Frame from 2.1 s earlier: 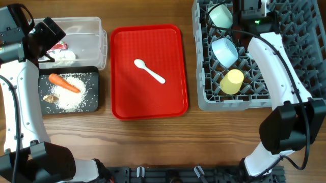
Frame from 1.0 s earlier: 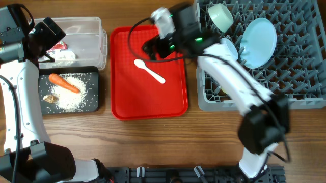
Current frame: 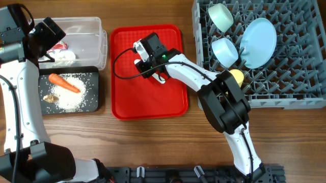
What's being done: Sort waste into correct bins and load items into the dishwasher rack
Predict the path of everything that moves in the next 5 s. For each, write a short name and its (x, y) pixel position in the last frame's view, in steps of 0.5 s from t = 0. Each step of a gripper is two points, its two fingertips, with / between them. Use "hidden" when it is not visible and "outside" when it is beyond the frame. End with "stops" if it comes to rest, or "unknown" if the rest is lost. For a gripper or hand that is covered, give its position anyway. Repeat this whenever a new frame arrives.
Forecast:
white plastic spoon: (149, 71) hidden (151, 75) (149, 76) (147, 79) (146, 80) (145, 80) (146, 84) (175, 62) (196, 57) (209, 58)
robot's right gripper: (139, 70)/(148, 62) (141, 67)/(145, 64) (145, 67)/(146, 67) (154, 63)/(154, 63) (136, 72)/(150, 60) (132, 77)/(142, 69) (134, 75)/(139, 71) (139, 76)/(139, 75) (162, 42)/(163, 42) (207, 37)/(208, 36) (205, 43)/(206, 42)

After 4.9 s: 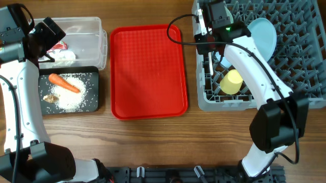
robot's right gripper: (206, 42)/(207, 41) (205, 43)/(208, 42) (201, 42)/(207, 40) (197, 36)/(207, 32) (196, 46)/(202, 43) (190, 61)/(217, 44) (208, 60)/(240, 44) (224, 57)/(259, 46) (222, 91)/(251, 84) (223, 95)/(250, 89) (222, 95)/(250, 89)

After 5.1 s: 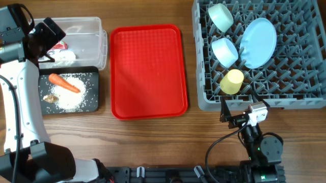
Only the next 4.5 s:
robot's left gripper: (35, 48)/(57, 29) (35, 48)/(57, 30) (38, 56)/(63, 39) (79, 92)/(104, 87) (83, 98)/(107, 94) (86, 97)/(110, 94) stops

